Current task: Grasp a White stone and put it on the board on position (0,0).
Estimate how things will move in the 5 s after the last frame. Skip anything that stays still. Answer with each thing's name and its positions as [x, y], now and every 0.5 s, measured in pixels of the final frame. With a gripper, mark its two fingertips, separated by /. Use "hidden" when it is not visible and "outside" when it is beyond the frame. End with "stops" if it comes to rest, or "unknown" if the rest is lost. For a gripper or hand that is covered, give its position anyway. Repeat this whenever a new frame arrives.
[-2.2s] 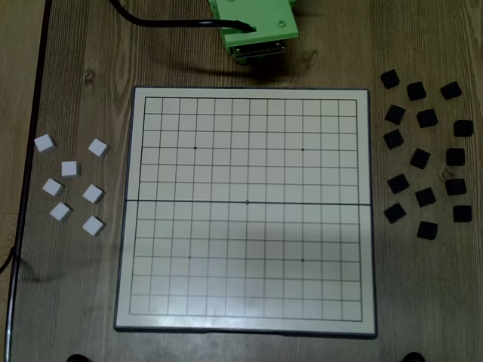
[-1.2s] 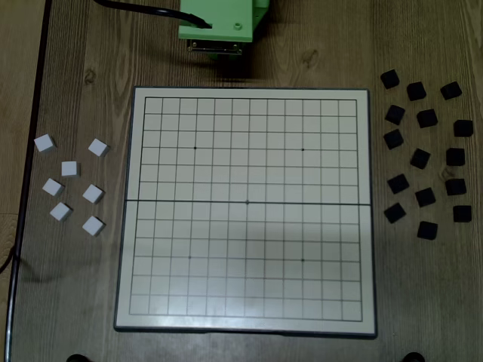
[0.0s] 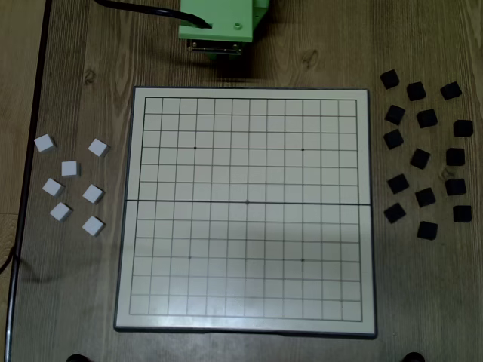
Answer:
gripper: [222, 32]/[224, 32] [211, 18]/[211, 18] [181, 27]/[182, 27] [149, 51]/[150, 51] [99, 67]/[100, 67] [34, 81]/[35, 81] [20, 119]/[23, 118] [24, 135]/[29, 134] [39, 144]/[47, 142] [40, 150]/[51, 146] [41, 143]/[53, 140]

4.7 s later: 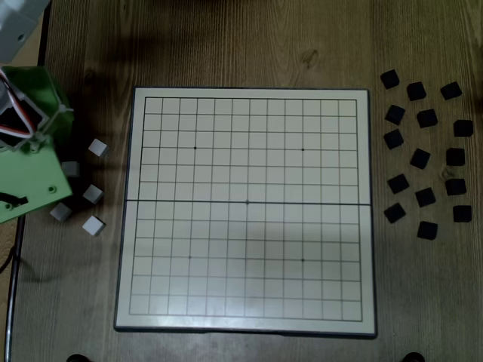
gripper: [43, 148]/[54, 145] [42, 145]/[53, 141] [38, 148]/[42, 147] [39, 146]/[41, 146] [49, 126]/[51, 125] [87, 52]/[89, 52] [159, 21]/[162, 22] [228, 70]/[230, 71] [239, 123]/[242, 124] [226, 165]/[229, 165] [224, 181]/[227, 181]

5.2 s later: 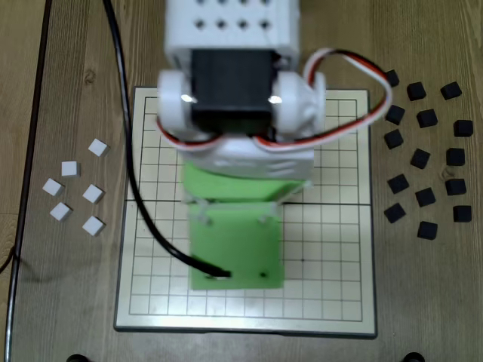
gripper: [231, 186]/[233, 186] [238, 195]/[240, 195] [235, 197]/[237, 197] [235, 200]/[238, 200] [236, 203]/[238, 203] [234, 201]/[237, 201] [233, 200]/[235, 200] [233, 201]/[235, 201] [233, 201]/[235, 201] [233, 201]/[236, 201] [233, 201]/[241, 201]

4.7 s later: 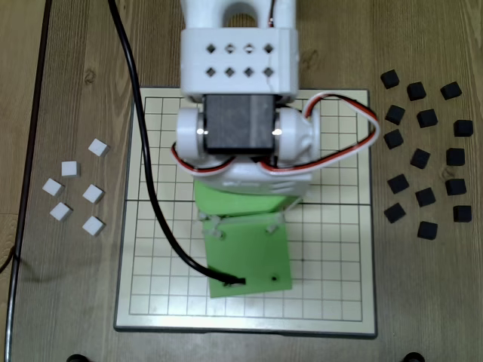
gripper: [233, 201]/[238, 201] [233, 201]/[241, 201] [233, 194]/[241, 194] [238, 197]/[247, 197] [238, 197]/[247, 197] [236, 156]/[245, 156] [230, 74]/[239, 75] [238, 44]/[240, 44] [239, 45]/[240, 45] [241, 34]/[242, 34] [242, 34]/[243, 34]

